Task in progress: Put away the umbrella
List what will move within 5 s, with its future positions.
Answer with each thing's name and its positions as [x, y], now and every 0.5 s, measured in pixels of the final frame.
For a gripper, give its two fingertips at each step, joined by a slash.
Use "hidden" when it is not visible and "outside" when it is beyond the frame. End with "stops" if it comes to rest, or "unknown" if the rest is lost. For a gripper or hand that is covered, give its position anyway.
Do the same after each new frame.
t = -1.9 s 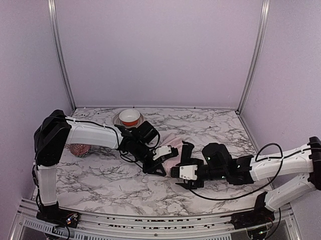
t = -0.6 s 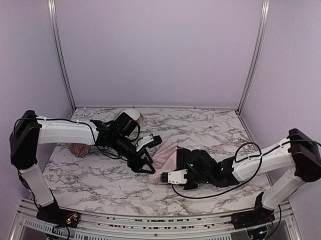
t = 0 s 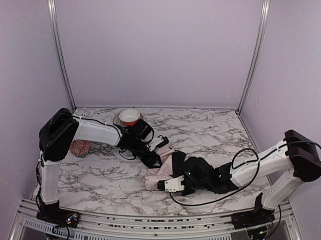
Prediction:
pink and black folding umbrella: [171, 173] [168, 173] [166, 175] [165, 177] [164, 181] [164, 182] [166, 180] [168, 179] [168, 180] [167, 178] [169, 177]
robot's left gripper: [157, 162]/[162, 167] [160, 177]/[160, 177] [145, 161]/[153, 166] [140, 155]/[143, 168] [152, 171]/[150, 194] [155, 178]/[154, 191] [154, 181]/[154, 189] [155, 181]/[155, 189] [155, 182]/[155, 189] [154, 181]/[155, 188] [157, 183]/[159, 188]
robot's right gripper: [172, 182]/[171, 176] [170, 181]/[170, 174] [167, 183]/[167, 177] [165, 183]/[165, 179] [165, 190]/[164, 187] [166, 189]/[165, 187] [169, 179]/[169, 172] [176, 175]/[179, 171] [167, 176]/[167, 176] [161, 173]/[162, 172] [175, 152]/[179, 149]

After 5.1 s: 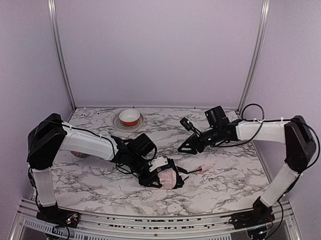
pink and black folding umbrella: [170, 176] [171, 175] [170, 177] [170, 177] [169, 176] [168, 177] [170, 178] [171, 177] [170, 173] [157, 156] [152, 135]
robot's left gripper: [158, 183]/[159, 188] [158, 183]/[159, 187] [158, 185]/[159, 189] [150, 174]/[155, 184] [141, 161]/[145, 183] [154, 169]/[154, 192] [158, 172]/[159, 189] [159, 179]/[159, 187] [159, 176]/[160, 184] [145, 162]/[149, 169] [140, 138]/[145, 144]
robot's right gripper: [179, 151]/[182, 147] [173, 193]/[171, 169] [168, 189]/[166, 172] [167, 184]/[166, 177] [166, 181]/[166, 176] [164, 185]/[164, 181] [165, 184]/[164, 181] [166, 184]/[166, 178] [174, 172]/[175, 160] [178, 165]/[181, 153] [171, 149]/[175, 138]

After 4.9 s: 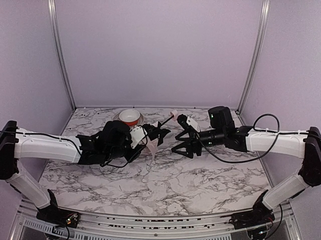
pink and black folding umbrella: [152, 136] [154, 125] [155, 115] [156, 112] [156, 112] [157, 111] [157, 109] [156, 109] [156, 114] [167, 124] [166, 132]
robot's left gripper: [140, 140]/[145, 146] [141, 127]/[147, 133] [143, 117]/[149, 124] [146, 117]/[151, 124] [146, 117]/[150, 124] [146, 115]/[151, 122] [146, 114]/[151, 120] [146, 114]/[151, 120] [142, 117]/[147, 122] [155, 131]/[156, 138] [151, 136]/[150, 146]
robot's right gripper: [172, 150]/[176, 139] [161, 155]/[164, 143] [156, 154]/[159, 140] [154, 156]/[154, 143] [153, 152]/[153, 149] [150, 155]/[149, 149] [146, 154]/[145, 152] [148, 154]/[148, 154] [171, 150]/[171, 150] [174, 133]/[174, 133] [174, 113]/[174, 113]

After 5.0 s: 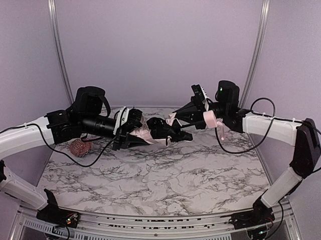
pink and black folding umbrella: [166, 131] [171, 145] [174, 161] [173, 180] [174, 187] [173, 190] [173, 189] [172, 187] stops
robot's left gripper: [151, 136]/[150, 145] [155, 145]/[153, 155] [162, 162]/[160, 170] [163, 178]/[162, 184] [161, 188]/[160, 194] [159, 189]/[158, 195] [159, 183]/[159, 195] [159, 178]/[159, 192] [154, 172]/[157, 190] [158, 174]/[159, 194] [161, 176]/[160, 195]
robot's right gripper: [174, 114]/[174, 114] [170, 117]/[170, 117] [164, 137]/[164, 137] [168, 164]/[168, 164] [163, 180]/[163, 180] [160, 182]/[160, 182] [160, 183]/[160, 183] [160, 182]/[160, 182] [160, 182]/[160, 182] stops

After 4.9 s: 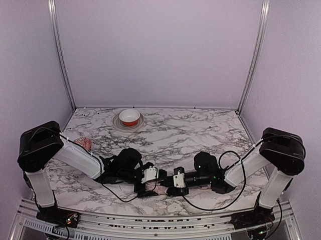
pink and black folding umbrella: [172, 186] [172, 186] [173, 185] [173, 184] [173, 184] [168, 158] [167, 127] [169, 110] [170, 106] [170, 105] [179, 118]
robot's left gripper: [160, 174]/[160, 195] [163, 185]/[162, 193] [163, 183]/[163, 191] [163, 183]/[163, 191] [162, 181]/[162, 189] [155, 164]/[158, 171] [158, 125]/[162, 133] [157, 113]/[160, 122] [157, 109]/[161, 118] [157, 108]/[160, 117] [163, 122]/[164, 131]
robot's right gripper: [158, 184]/[158, 184] [159, 183]/[159, 182] [168, 181]/[169, 169] [180, 134]/[185, 128] [180, 155]/[185, 153] [189, 138]/[195, 136] [189, 154]/[193, 144] [170, 154]/[171, 138] [164, 160]/[164, 148] [162, 154]/[162, 154] [176, 134]/[176, 134]

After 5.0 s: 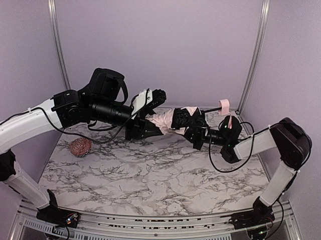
pink and black folding umbrella: [180, 119] [172, 129] [177, 144] [173, 168] [174, 171] stops
robot's left gripper: [163, 122]/[164, 132] [155, 127]/[153, 139] [167, 145]/[164, 155] [162, 168]/[162, 175] [162, 174]/[162, 180] [159, 174]/[160, 182] [158, 170]/[158, 183] [158, 165]/[158, 179] [161, 166]/[160, 182] [162, 166]/[161, 183] [161, 166]/[162, 175]
robot's right gripper: [178, 130]/[178, 130] [181, 97]/[181, 97] [160, 108]/[160, 108] [163, 152]/[163, 152] [165, 167]/[165, 167] [162, 172]/[162, 172] [162, 170]/[162, 170] stops

